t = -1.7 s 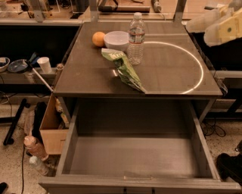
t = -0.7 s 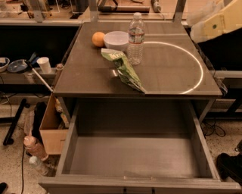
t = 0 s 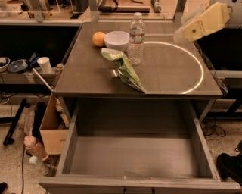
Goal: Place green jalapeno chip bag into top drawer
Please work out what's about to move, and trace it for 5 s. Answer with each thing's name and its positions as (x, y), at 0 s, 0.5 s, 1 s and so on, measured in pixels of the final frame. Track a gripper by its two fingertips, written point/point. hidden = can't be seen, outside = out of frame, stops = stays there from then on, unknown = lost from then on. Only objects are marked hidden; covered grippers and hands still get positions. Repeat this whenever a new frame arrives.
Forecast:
robot gripper with yellow fingers: (176, 39)/(182, 21) (161, 41)/(169, 25) (150, 43)/(159, 28) (140, 46)/(151, 32) (129, 51)/(141, 37) (124, 59)/(134, 45) (119, 66)/(129, 51) (114, 70)/(125, 55) (113, 72)/(124, 57) (113, 72)/(123, 58) (113, 72)/(121, 59)

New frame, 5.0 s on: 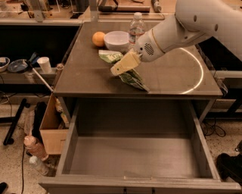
green jalapeno chip bag: (124, 70) (123, 70) (121, 71) (121, 71) (122, 68) (125, 67) (132, 70) (140, 81) (146, 92) (149, 99) (151, 106)
robot gripper with yellow fingers: (113, 72)/(121, 59) (114, 70)/(121, 61) (116, 68)/(120, 62) (118, 64)/(120, 61) (120, 58)/(122, 54) (124, 55)/(126, 51) (131, 58)/(134, 53) (141, 68)/(144, 63) (148, 80)/(151, 75) (152, 86)/(154, 81) (154, 94)/(157, 89)

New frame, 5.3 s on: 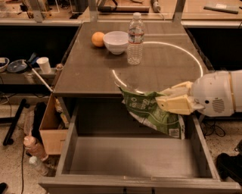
green jalapeno chip bag: (153, 112) (153, 118) (153, 119) (153, 125) (155, 132) (154, 135) (154, 137) (154, 138) (155, 139) (153, 142) (146, 150)
robot gripper with yellow fingers: (156, 100)/(159, 95) (157, 107)/(160, 101) (157, 107)/(160, 102) (157, 114)/(159, 109) (157, 122)/(159, 117) (156, 126)/(159, 122) (155, 130)/(158, 125) (155, 131)/(158, 127) (155, 132)/(158, 128) (154, 134)/(160, 126) (148, 141)/(165, 122)

